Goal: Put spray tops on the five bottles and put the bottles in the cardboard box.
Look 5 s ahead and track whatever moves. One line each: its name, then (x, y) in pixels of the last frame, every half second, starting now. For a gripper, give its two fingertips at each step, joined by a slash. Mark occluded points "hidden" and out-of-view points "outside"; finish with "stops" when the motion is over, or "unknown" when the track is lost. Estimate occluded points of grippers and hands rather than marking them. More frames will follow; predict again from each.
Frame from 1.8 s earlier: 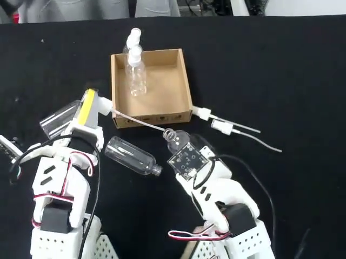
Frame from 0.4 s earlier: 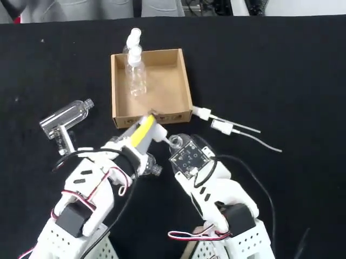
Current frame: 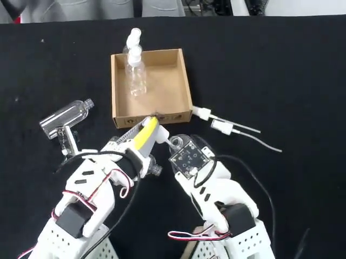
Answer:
white spray top with tube: (163, 138) (172, 140) (172, 140) (173, 140) (171, 139) (174, 138) (175, 137) (179, 135) (179, 134) (176, 132) (175, 127)
clear plastic bottle: (184, 151) (184, 151) (184, 151) (185, 151) (184, 151) (184, 151) (184, 151) (183, 152) (183, 151) (180, 147) (177, 139)
left gripper: (156, 117)/(149, 120) (177, 126)/(155, 129) (174, 124)/(153, 128) (180, 123)/(160, 127) (163, 110)/(143, 117) (177, 125)/(158, 130) (166, 117)/(146, 124) (126, 98)/(105, 111) (100, 109)/(81, 125) (94, 122)/(81, 137) (95, 131)/(88, 142)
right gripper: (170, 151)/(192, 135) (170, 151)/(192, 136) (170, 151)/(192, 136) (170, 152)/(192, 137) (170, 152)/(192, 137) (170, 152)/(193, 138) (170, 152)/(193, 138) (170, 154)/(194, 139) (170, 153)/(193, 138) (166, 148)/(190, 133) (162, 139)/(187, 123)

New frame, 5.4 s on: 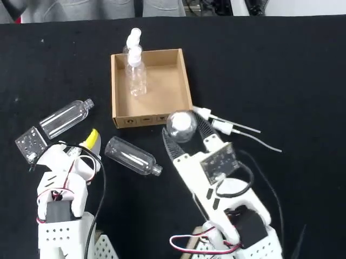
white spray top with tube: (182, 121) (172, 94) (164, 76) (158, 68) (153, 66) (149, 67) (139, 68) (137, 73) (135, 74) stops
clear plastic bottle: (181, 127) (173, 110) (163, 96) (156, 89) (152, 87) (148, 87) (140, 88) (138, 92) (137, 94) stops
right gripper: (164, 128)/(192, 111) (155, 108)/(183, 93) (146, 93)/(175, 81) (140, 87)/(168, 77) (137, 85)/(164, 76) (133, 86)/(159, 77) (125, 88)/(150, 80) (124, 91)/(148, 83) (124, 93)/(147, 85) (123, 94)/(146, 87) (124, 96)/(148, 88)

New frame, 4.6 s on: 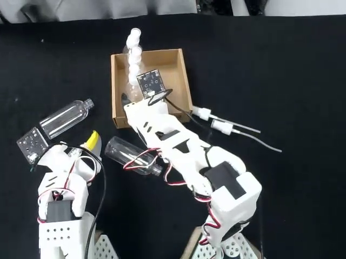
right gripper: (123, 94)/(146, 87) (124, 97)/(148, 89) (126, 97)/(154, 88) (129, 98)/(160, 88) (140, 105)/(169, 94) (150, 111)/(178, 99) (167, 111)/(194, 100) (182, 108)/(208, 98) (180, 115)/(204, 102) (191, 111)/(208, 97) (199, 116)/(215, 101)

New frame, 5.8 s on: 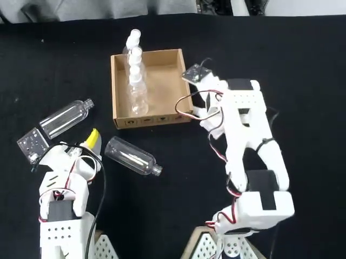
white spray top with tube: (239, 134) (239, 134) (239, 134) (236, 143) (227, 160) (203, 173) (199, 176) (195, 180) (192, 182) stops
white spray top with tube: (219, 119) (219, 119) (219, 119) (218, 121) (214, 127) hidden hidden hidden hidden hidden (200, 135)
right gripper: (211, 128)/(224, 113) (213, 131)/(226, 115) (217, 134)/(227, 118) (217, 138)/(227, 121) (212, 144)/(223, 129) (193, 148)/(207, 139) (189, 149)/(203, 140) (185, 149)/(200, 141) (181, 146)/(197, 140) (170, 139)/(187, 135) (153, 146)/(170, 136)

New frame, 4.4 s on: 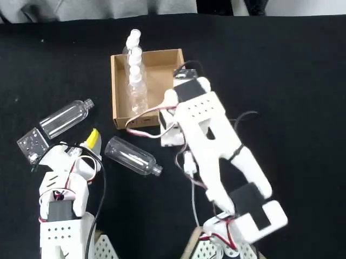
clear plastic bottle: (132, 156) (132, 156) (132, 156) (132, 156) (132, 156) (132, 156) (133, 159) (134, 161) (135, 163) (136, 166) (132, 161)
right gripper: (173, 138)/(191, 135) (156, 145)/(173, 136) (136, 157)/(152, 143) (126, 163)/(142, 146) (127, 166)/(142, 146) (128, 170)/(141, 147) (129, 171)/(141, 150) (131, 173)/(141, 152) (131, 174)/(141, 154) (132, 176)/(141, 155) (128, 172)/(138, 151)

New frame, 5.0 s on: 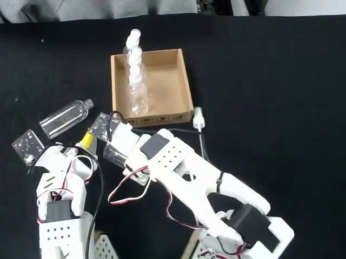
clear plastic bottle: (132, 161) (137, 165) (143, 169) (143, 167) (142, 161) (145, 160) (152, 156) (159, 152) (165, 148) (167, 148) (168, 148)
right gripper: (128, 172)/(138, 151) (132, 175)/(142, 154) (135, 177)/(148, 158) (133, 173)/(151, 158) (131, 165)/(152, 157) (134, 158)/(156, 160) (141, 152)/(163, 159) (149, 146)/(169, 156) (156, 141)/(175, 154) (157, 141)/(176, 154) (159, 140)/(178, 154)

